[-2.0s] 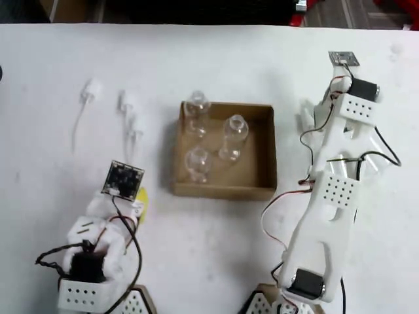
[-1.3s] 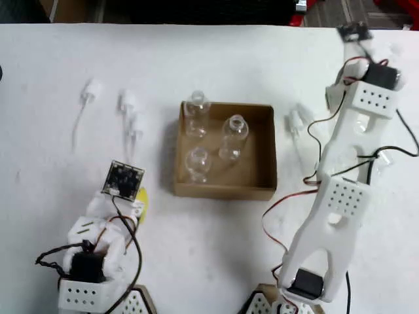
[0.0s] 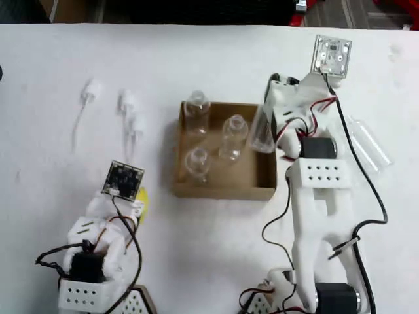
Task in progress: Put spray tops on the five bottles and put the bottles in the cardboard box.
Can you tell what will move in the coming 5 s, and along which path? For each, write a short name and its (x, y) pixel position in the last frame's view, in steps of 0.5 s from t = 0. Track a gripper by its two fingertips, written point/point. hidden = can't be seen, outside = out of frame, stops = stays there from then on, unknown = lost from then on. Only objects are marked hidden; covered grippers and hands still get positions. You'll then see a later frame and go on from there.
clear plastic bottle: (268, 121) (263, 105) (264, 101) (259, 103) (257, 107) (256, 112) (256, 117) (257, 121) stops
right gripper: (275, 75)/(293, 78) (270, 62)/(285, 65) (270, 58)/(285, 60) (261, 63)/(276, 63) (257, 71)/(272, 71) (254, 79)/(268, 78) (251, 86)/(266, 84) (252, 87)/(272, 84) (255, 86)/(277, 82) (295, 67)/(321, 67) (390, 67)/(417, 78)

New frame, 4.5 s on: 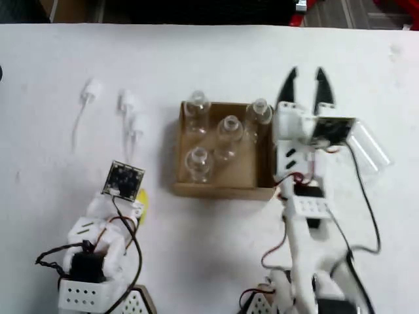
clear plastic bottle: (364, 144) hidden (364, 144) (364, 144) (364, 144) (364, 144) (363, 145) (376, 140) hidden (333, 149) (276, 148)
right gripper: (295, 67)/(321, 67) (390, 67)/(417, 78) (380, 102)/(409, 110) (362, 113)/(387, 114) (344, 124)/(364, 118) (341, 125)/(357, 118) (341, 126)/(354, 119) (356, 114)/(369, 108) (370, 95)/(384, 92) (331, 106)/(346, 106) (270, 104)/(286, 103)

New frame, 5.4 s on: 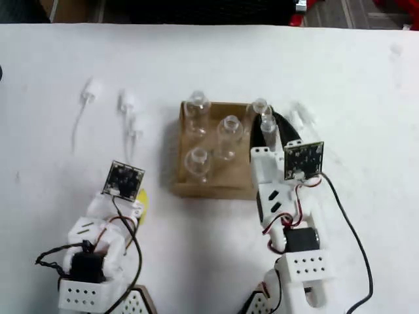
clear plastic bottle: (265, 149) (259, 157) (264, 164) (264, 166) stops
left gripper: (129, 188)/(141, 189) (129, 188)/(141, 189) (129, 188)/(141, 189) (129, 188)/(141, 189) (129, 188)/(141, 189) (126, 187)/(138, 188) (125, 186)/(137, 188) (125, 186)/(137, 188) (79, 156)/(101, 161) (90, 132)/(112, 139) (101, 109)/(122, 116)
right gripper: (258, 114)/(273, 111) (251, 124)/(266, 122) (261, 137)/(275, 135) (257, 142)/(276, 137) (255, 143)/(275, 137) (285, 142)/(305, 138) (319, 160)/(339, 165) (324, 162)/(329, 164) (324, 162)/(329, 164) (325, 160)/(330, 163) (326, 158)/(331, 161)

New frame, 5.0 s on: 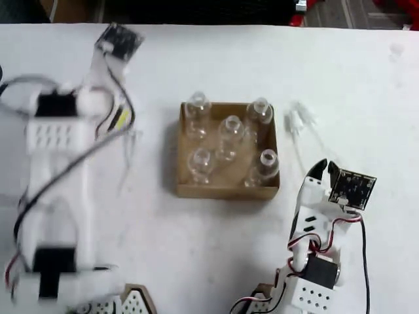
white spray top: (126, 112) (126, 112) (126, 112) hidden hidden (114, 78) (140, 49) (176, 24) (206, 14) (208, 22) (205, 24)
left gripper: (101, 109)/(122, 116) (116, 96)/(140, 96) (114, 99)/(136, 97) (120, 99)/(130, 99) (94, 58)/(105, 56) (102, 62)/(120, 63) (131, 39)/(156, 42) (167, 12)/(190, 15) (200, 0)/(219, 2) (202, 12)/(220, 15) (198, 14)/(216, 17)

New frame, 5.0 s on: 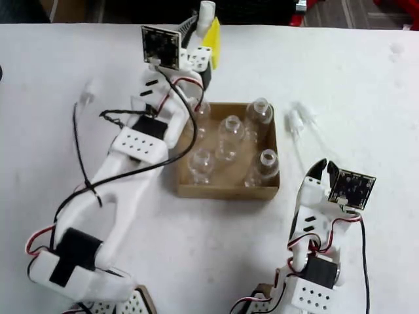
white spray top: (205, 24) (205, 23) (204, 20) (204, 23) (202, 35) (200, 53) (199, 72) (199, 92) (200, 96) stops
left gripper: (198, 14)/(216, 17) (198, 13)/(216, 16) (196, 10)/(215, 13) (196, 13)/(215, 16) (196, 25)/(213, 28) (194, 43)/(211, 45) (192, 52)/(213, 56) (191, 59)/(217, 64) (164, 47)/(188, 49) (88, 65)/(112, 63) (77, 80)/(100, 77)

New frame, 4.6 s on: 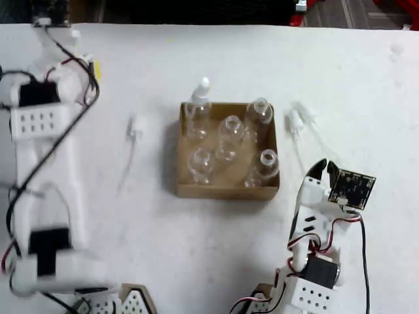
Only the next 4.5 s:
left gripper: (71, 71)/(96, 68) (79, 82)/(101, 79) (81, 91)/(103, 89) (80, 95)/(101, 93) (91, 97)/(112, 102) (95, 108)/(115, 119) (94, 123)/(114, 135) (96, 128)/(114, 139) (100, 127)/(114, 135) (103, 125)/(114, 132)

